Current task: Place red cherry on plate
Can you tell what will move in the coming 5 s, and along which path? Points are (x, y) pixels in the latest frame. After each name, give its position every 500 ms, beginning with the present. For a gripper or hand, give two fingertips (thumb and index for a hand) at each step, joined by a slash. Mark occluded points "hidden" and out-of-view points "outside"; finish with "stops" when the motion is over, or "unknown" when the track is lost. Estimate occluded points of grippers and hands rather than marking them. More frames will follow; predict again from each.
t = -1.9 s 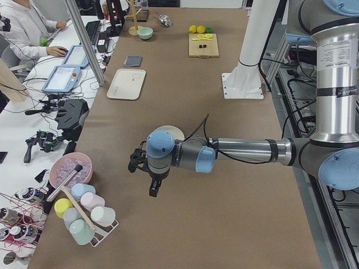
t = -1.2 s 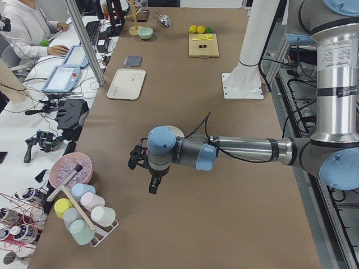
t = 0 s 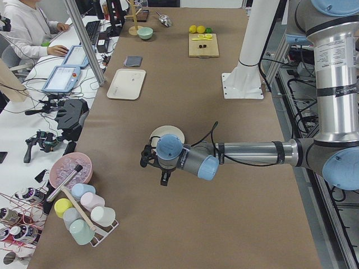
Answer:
round cream plate: (167, 137) (167, 137) (167, 137) (168, 137) (169, 138) (169, 132) (167, 114) (170, 101) (176, 90) (182, 78) (182, 78)
hand on the right: (63, 29)/(69, 29) (63, 29)/(69, 29) (63, 29)/(69, 29) (57, 20)/(62, 20) (47, 9)/(52, 8) (47, 4)/(51, 4) (61, 13)/(66, 13) (70, 17)/(76, 18) (76, 19)/(82, 20) (82, 21)/(88, 21) (84, 22)/(90, 22)
robot's left gripper: (166, 180)/(170, 161) (164, 167)/(166, 151) (166, 161)/(166, 146) (168, 161)/(169, 147) (168, 157)/(168, 151) (171, 154)/(171, 153) (169, 135)/(169, 134) (166, 97)/(166, 96) (179, 83)/(179, 82) (187, 83)/(187, 83) (184, 89)/(184, 88)

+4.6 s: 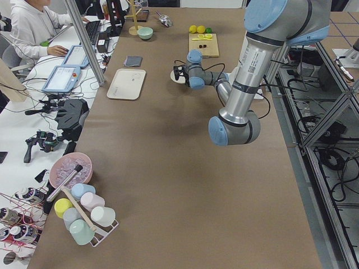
round cream plate: (183, 75) (182, 78) (180, 82) stops
robot's left gripper: (186, 85)/(186, 84) (184, 90)/(184, 90) (182, 92)/(182, 92) (179, 95)/(179, 92) (175, 98)/(175, 87) (163, 111)/(163, 97) (161, 138)/(162, 122) (162, 158)/(164, 140) (154, 182)/(158, 163) (152, 199)/(156, 178) (152, 203)/(155, 182)

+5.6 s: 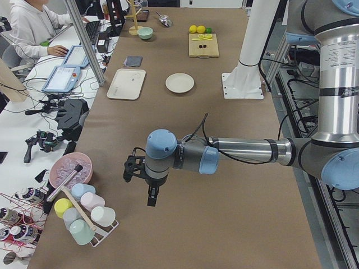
pair of dark red cherries: (203, 46) (203, 46) (203, 46) (203, 46) (203, 46) (203, 46) (203, 46) (200, 40) (198, 34) (195, 29) (186, 29)
robot's right gripper: (192, 6)/(191, 1) (194, 21)/(194, 15) (197, 38)/(197, 31) (199, 46)/(198, 40) (202, 48)/(202, 41) (203, 49)/(203, 44) (204, 49)/(204, 46) (204, 48)/(204, 46) (202, 42)/(202, 41) (196, 28)/(196, 27) (188, 22)/(188, 21)

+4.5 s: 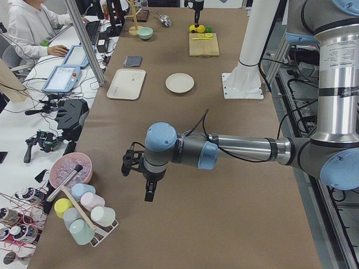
pair of dark red cherries: (195, 29) (186, 29) (180, 35) (179, 57) (177, 78) (177, 84) (179, 85) stops
hand on the left: (63, 48)/(68, 50) (63, 48)/(68, 50) (63, 48)/(68, 50) (63, 48)/(68, 50) (63, 48)/(68, 50) (62, 46)/(67, 49) (47, 26)/(53, 27) (33, 6)/(38, 6) (28, 2)/(33, 1) (26, 2)/(32, 1) (40, 26)/(45, 26)
hand on the right: (84, 22)/(90, 22) (86, 23)/(93, 24) (88, 24)/(95, 25) (86, 22)/(93, 22) (85, 21)/(92, 20) (67, 23)/(71, 23) (66, 26)/(72, 26) (66, 29)/(72, 29) stops
robot's left gripper: (149, 198)/(153, 177) (149, 199)/(153, 178) (152, 202)/(155, 180) (154, 205)/(156, 183) (155, 206)/(156, 185) (158, 209)/(158, 187) (158, 209)/(158, 187) (158, 208)/(158, 186) stops
robot's right gripper: (196, 29)/(196, 28) (188, 22)/(188, 21) (179, 32)/(179, 31) (178, 54)/(178, 52) (177, 75)/(177, 74) (177, 82)/(177, 81) (178, 83)/(178, 81) (180, 85)/(180, 83) (182, 87)/(181, 79) (176, 70)/(175, 62) (166, 42)/(164, 36)

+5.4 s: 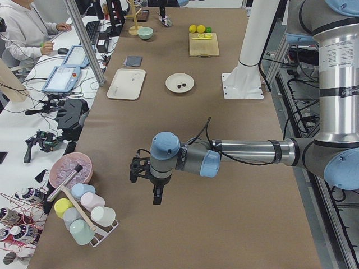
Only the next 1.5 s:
hand on the left: (50, 43)/(54, 44) (47, 41)/(52, 43) (45, 40)/(49, 42) (43, 39)/(48, 41)
robot's left gripper: (157, 201)/(159, 180) (157, 194)/(160, 174) (156, 190)/(159, 170) (157, 189)/(160, 170)
robot's right gripper: (164, 24)/(163, 18) (168, 8)/(167, 3) (167, 3)/outside (166, 3)/outside

